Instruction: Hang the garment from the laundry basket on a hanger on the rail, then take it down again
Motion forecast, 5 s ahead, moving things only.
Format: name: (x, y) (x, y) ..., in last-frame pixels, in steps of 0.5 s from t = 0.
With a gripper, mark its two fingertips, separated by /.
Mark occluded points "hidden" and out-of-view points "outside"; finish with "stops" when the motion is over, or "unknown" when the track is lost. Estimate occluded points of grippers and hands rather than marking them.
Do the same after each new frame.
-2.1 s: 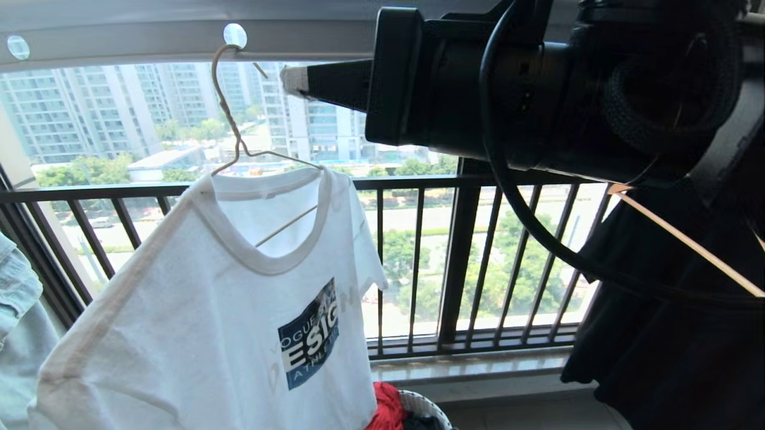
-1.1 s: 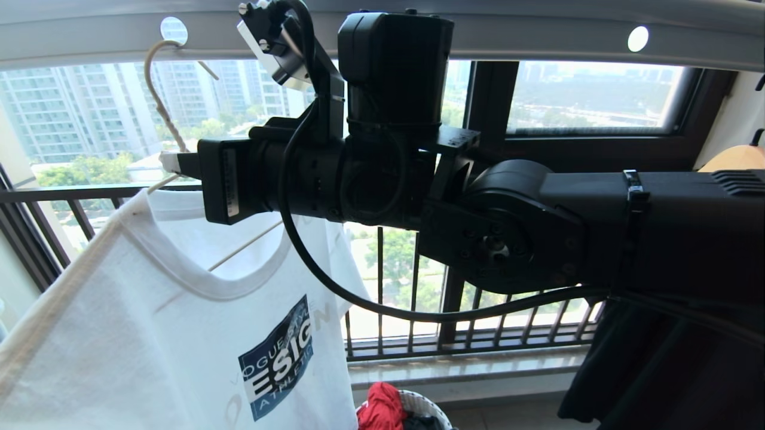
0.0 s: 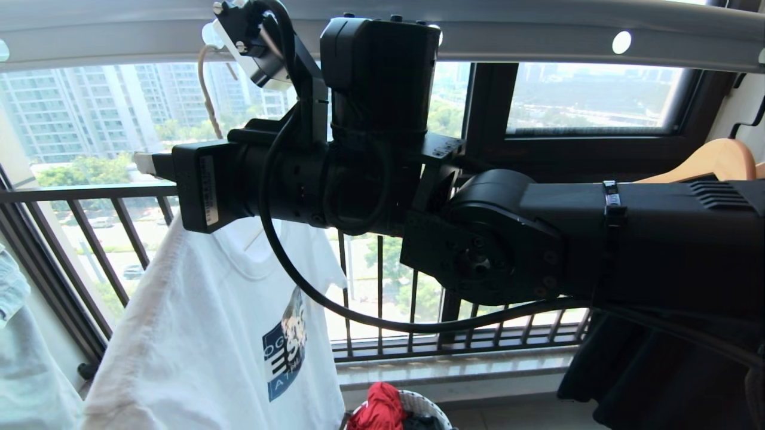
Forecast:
white printed T-shirt: (221, 320) (227, 318) (227, 318) (232, 318) (243, 320) (248, 320) (230, 322) (194, 320) (186, 320) (214, 314) (236, 311)
thin wire hanger: (225, 203) (233, 197) (227, 201) (233, 198) (247, 200) (253, 198) (228, 200) (191, 205) (184, 204) (211, 197) (234, 193)
robot's right gripper: (130, 158)/(132, 157) (165, 161)/(167, 161) (191, 155)/(193, 154) (204, 150)/(205, 150) (221, 146)/(223, 146) (232, 144)/(233, 144) (218, 134)/(219, 133) (211, 113)/(213, 113) (278, 129)/(280, 129) (366, 155)/(367, 155) (450, 186)/(451, 186)

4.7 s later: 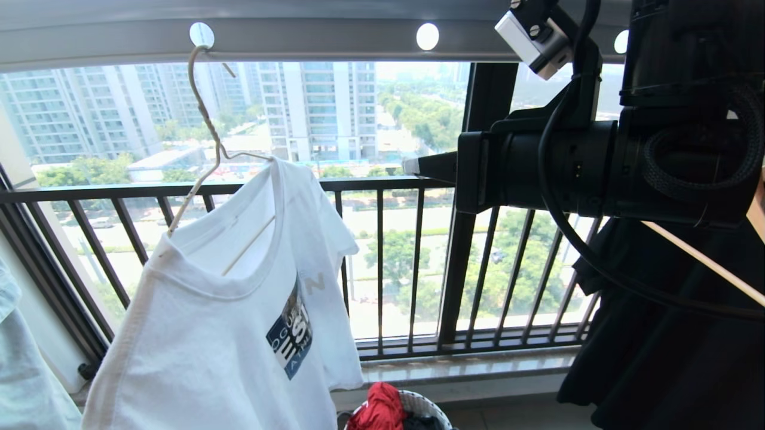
white printed T-shirt: (227, 311) (244, 311) (249, 311) (230, 313) (210, 314) (215, 314) (246, 310) (262, 309) (268, 309) (252, 312) (235, 313)
thin wire hanger: (225, 193) (241, 192) (246, 192) (225, 197) (207, 201) (210, 199) (236, 193) (248, 192) (251, 192) (231, 196) (215, 199)
robot's right gripper: (404, 165)/(406, 165) (502, 206)/(503, 206) (713, 222)/(715, 222) outside outside outside outside outside stops

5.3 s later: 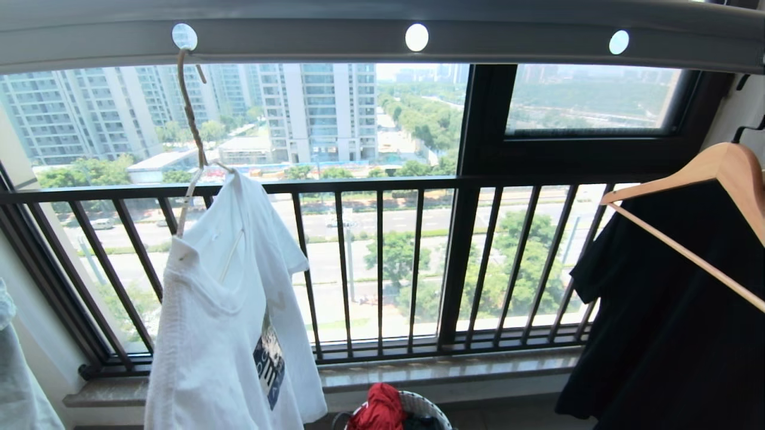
white printed T-shirt: (232, 313) (262, 308) (288, 305) (290, 305) (277, 306) (263, 306) (263, 308) (265, 305) (267, 303) (261, 302) (241, 304)
thin wire hanger: (214, 201) (237, 196) (257, 193) (258, 195) (243, 197) (227, 201) (227, 201) (235, 190) (243, 180) (246, 174) (240, 178)
robot's left gripper: outside outside outside outside (9, 189)/(20, 184) (150, 176)/(212, 162) (181, 142)/(275, 141) (196, 152)/(277, 154) (248, 160)/(252, 161) (243, 130)/(246, 130) (247, 125)/(250, 125)

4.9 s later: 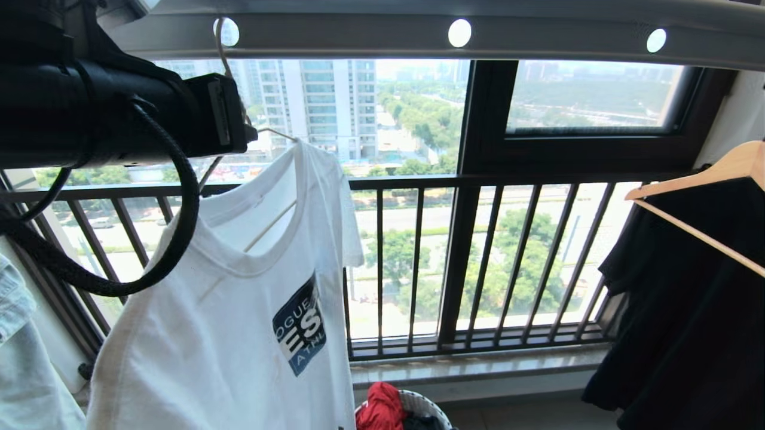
white printed T-shirt: (239, 305) (252, 304) (265, 303) (272, 288) (248, 297) (242, 305) (239, 311) (237, 306) (224, 292) (218, 300) (245, 332)
thin wire hanger: (239, 177) (248, 183) (257, 189) (257, 171) (237, 182) (224, 193) (218, 202) (227, 202) (216, 182) (199, 191) (253, 234)
robot's left gripper: (247, 128)/(250, 127) (250, 127)/(252, 126) (252, 146)/(255, 145) (243, 134)/(246, 133) (225, 141)/(227, 141) (196, 126)/(198, 125) (188, 145)/(191, 145) (204, 153)/(206, 153) (186, 111)/(189, 111) (157, 127)/(159, 127) (246, 168)/(249, 168)

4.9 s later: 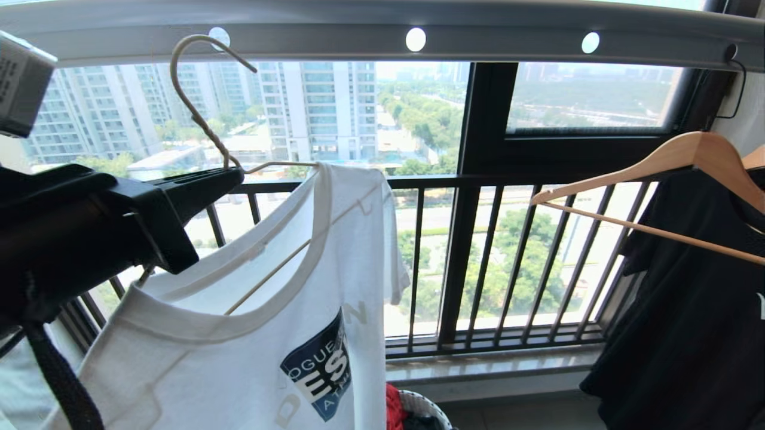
white printed T-shirt: (233, 332) (323, 329) (365, 341) (368, 346) (368, 343) (367, 337) (366, 333) (365, 332) (365, 332) (365, 332) (373, 332)
thin wire hanger: (241, 233) (329, 243) (376, 262) (382, 274) (381, 271) (377, 262) stops
robot's left gripper: (230, 165)/(233, 165) (330, 194)/(332, 194) (373, 223)/(374, 224) (379, 238)/(381, 238) (378, 233)/(380, 234) (373, 225)/(374, 225) stops
robot's right gripper: outside outside outside (763, 405)/(764, 404) (583, 303)/(584, 303) (478, 241)/(490, 239) (418, 241)/(452, 235) (404, 239)/(446, 233) (393, 246)/(439, 238) (402, 236)/(448, 230) (425, 228)/(439, 227)

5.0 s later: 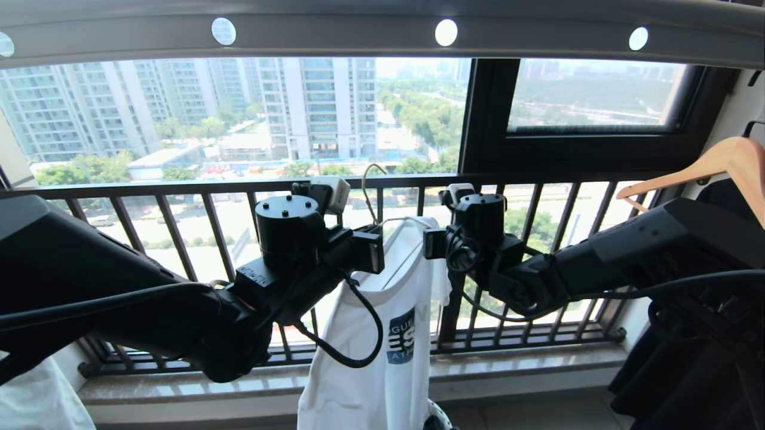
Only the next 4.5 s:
white printed T-shirt: (373, 332) (394, 332) (400, 330) (403, 339) (407, 351) (409, 357) (409, 369) (409, 384) (408, 400) (408, 404)
thin wire hanger: (377, 257) (392, 260) (394, 257) (394, 255) (386, 241) (377, 253) (370, 268) (364, 282) (358, 297) (351, 320)
robot's left gripper: (374, 223)/(376, 223) (379, 234)/(381, 234) (379, 234)/(381, 234) (380, 230)/(382, 230) (372, 217)/(374, 217) (362, 220)/(364, 220) (359, 240)/(361, 241) (357, 238)/(359, 238) (357, 254)/(358, 254) (365, 282)/(366, 283)
robot's right gripper: (425, 228)/(439, 227) (447, 214)/(448, 214) (467, 208)/(468, 208) (444, 232)/(445, 232) (419, 252)/(420, 252) (418, 261)/(418, 261) (421, 281)/(422, 280) (415, 294)/(431, 289) (421, 306)/(446, 296) (457, 285)/(457, 284)

